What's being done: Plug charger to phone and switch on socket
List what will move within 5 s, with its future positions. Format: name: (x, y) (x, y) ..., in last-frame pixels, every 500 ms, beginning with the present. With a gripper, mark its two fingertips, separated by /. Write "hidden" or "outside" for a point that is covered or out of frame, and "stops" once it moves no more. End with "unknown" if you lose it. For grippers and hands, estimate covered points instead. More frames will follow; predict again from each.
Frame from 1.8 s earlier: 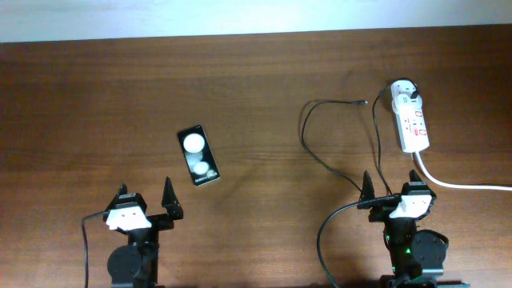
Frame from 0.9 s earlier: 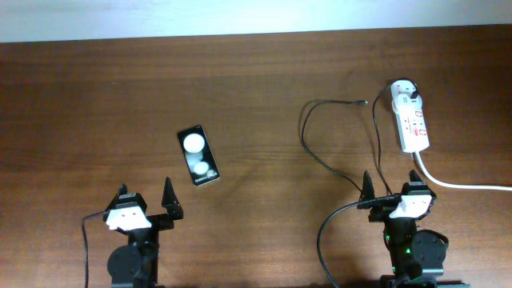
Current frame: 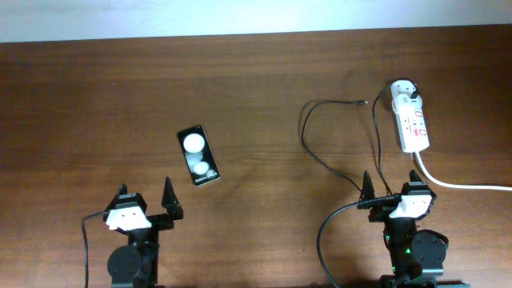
robot's left gripper: (126, 186)/(167, 179) (104, 177)/(149, 168) (66, 188)/(120, 181) (20, 138)/(84, 126) (58, 77)/(115, 63) (124, 110)/(167, 103) (143, 144)/(181, 131) (170, 155)/(205, 143) (179, 159)/(212, 147) (178, 155)/(211, 142) (177, 154)/(210, 141)

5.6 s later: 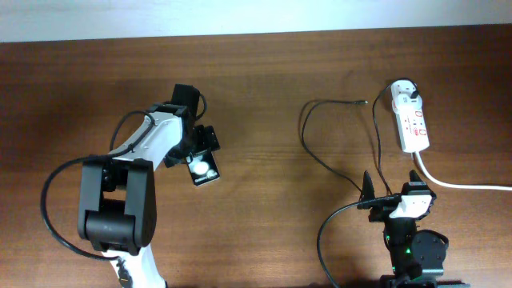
black smartphone: (198, 155) (197, 157) (196, 157) (195, 156) (194, 156) (192, 150) (198, 149) (219, 158) (239, 167) (243, 162) (248, 157)
robot's left gripper: (179, 161)/(212, 149) (181, 160)/(208, 150) (183, 160)/(207, 151) (179, 159)/(211, 147) (183, 160)/(206, 151) (184, 158)/(207, 149) (162, 147)/(190, 134) (172, 173)/(198, 156) (228, 174)/(247, 154) (240, 170)/(255, 148) (240, 170)/(255, 148)
robot's right gripper: (367, 173)/(410, 172) (367, 173)/(410, 172) (367, 173)/(410, 172) (367, 173)/(410, 172) (367, 173)/(410, 172) (367, 173)/(410, 172) (367, 173)/(410, 172) (367, 173)/(410, 172) (367, 173)/(410, 172) (367, 173)/(410, 172) (356, 175)/(396, 170)

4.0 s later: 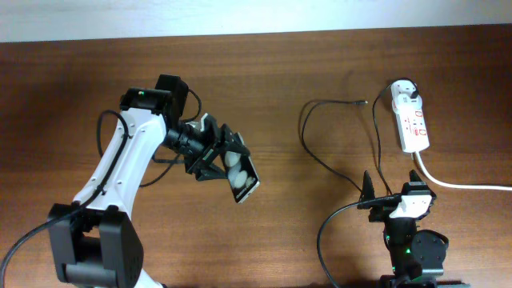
black smartphone: (239, 167) (243, 162) (248, 157) (251, 151) (249, 141) (249, 137) (251, 137) (252, 137) (252, 137) (249, 143) (249, 147)
robot's left gripper: (228, 174)/(247, 154) (240, 170)/(255, 148) (240, 170)/(255, 148) (240, 157)/(255, 138) (239, 145)/(254, 127) (240, 143)/(254, 122) (242, 143)/(255, 121) (243, 143)/(255, 121) (243, 143)/(255, 121) (240, 147)/(257, 115) (241, 145)/(259, 117)
robot's right gripper: (367, 173)/(410, 172) (367, 173)/(410, 172) (356, 175)/(396, 170) (321, 208)/(328, 201) (321, 198)/(335, 188) (271, 155)/(301, 143) (255, 146)/(290, 143) (243, 144)/(262, 141) (249, 144)/(255, 143) (253, 144)/(254, 144) (250, 145)/(250, 145)

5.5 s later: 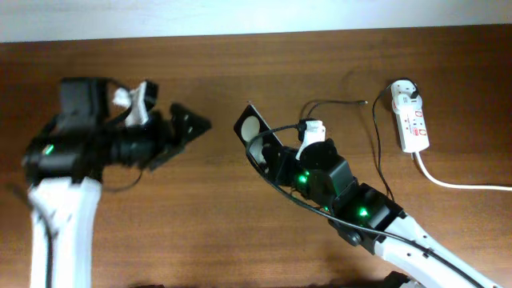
black smartphone: (261, 140) (255, 154) (262, 154) (264, 154) (254, 154) (238, 153) (233, 152) (233, 152) (225, 151) (217, 150) (214, 150)
robot's left gripper: (184, 144)/(209, 124) (75, 253)/(104, 205) (190, 247)/(199, 208) (181, 197)/(194, 171) (192, 182)/(196, 157) (195, 170)/(189, 142) (223, 154)/(220, 132) (225, 153)/(222, 139) (225, 151)/(223, 140) (225, 150)/(223, 142) (222, 147)/(221, 139)
robot's right gripper: (267, 149)/(267, 149) (263, 160)/(264, 161) (279, 157)/(279, 158) (278, 159)/(278, 160) (255, 154)/(255, 155) (244, 156)/(245, 156) (243, 158)/(243, 158) (244, 154)/(244, 155) (237, 155)/(237, 155) (225, 154)/(225, 154) (224, 156)/(224, 157)

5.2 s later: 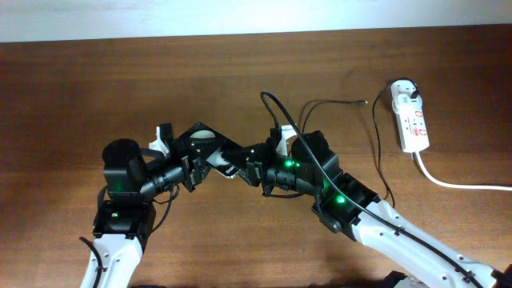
black smartphone: (214, 150) (214, 152) (196, 163) (209, 186) (230, 181) stops
black charger cable: (356, 144) (356, 144) (356, 144) (356, 144) (356, 144) (356, 144) (356, 144) (356, 144) (361, 150) (369, 161) (370, 162)
robot's left gripper: (222, 146)/(221, 141) (221, 148)/(221, 146) (202, 163)/(202, 162) (213, 188)/(213, 187) (237, 179)/(237, 179) stops
robot's right gripper: (223, 156)/(224, 156) (224, 158)/(224, 159) (226, 169)/(233, 179) (259, 195)/(295, 199) (270, 187)/(307, 191) (306, 127)/(343, 143) (321, 84)/(348, 101) (320, 90)/(332, 104) (310, 111)/(310, 112) (292, 160)/(317, 160) (295, 136)/(315, 140)

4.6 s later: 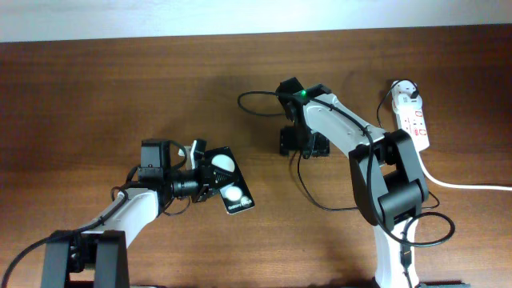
black smartphone: (228, 180) (228, 180) (228, 180) (229, 179) (230, 174) (229, 144) (229, 142) (230, 144) stops
black charger cable: (370, 162) (370, 162) (370, 162) (371, 163) (371, 166) (361, 184) (352, 185) (348, 185) stops
robot's left gripper: (236, 179)/(236, 178) (236, 179)/(236, 179) (236, 179)/(236, 179) (236, 179)/(236, 179) (239, 172)/(239, 172) (239, 140)/(239, 140) (239, 140)/(239, 140) (240, 143)/(240, 143) stops
robot's right gripper: (289, 153)/(317, 153) (296, 136)/(314, 140) (302, 136)/(311, 138) (308, 141)/(308, 141) (306, 143)/(306, 143) (286, 203)/(286, 203) (258, 204)/(258, 204) stops

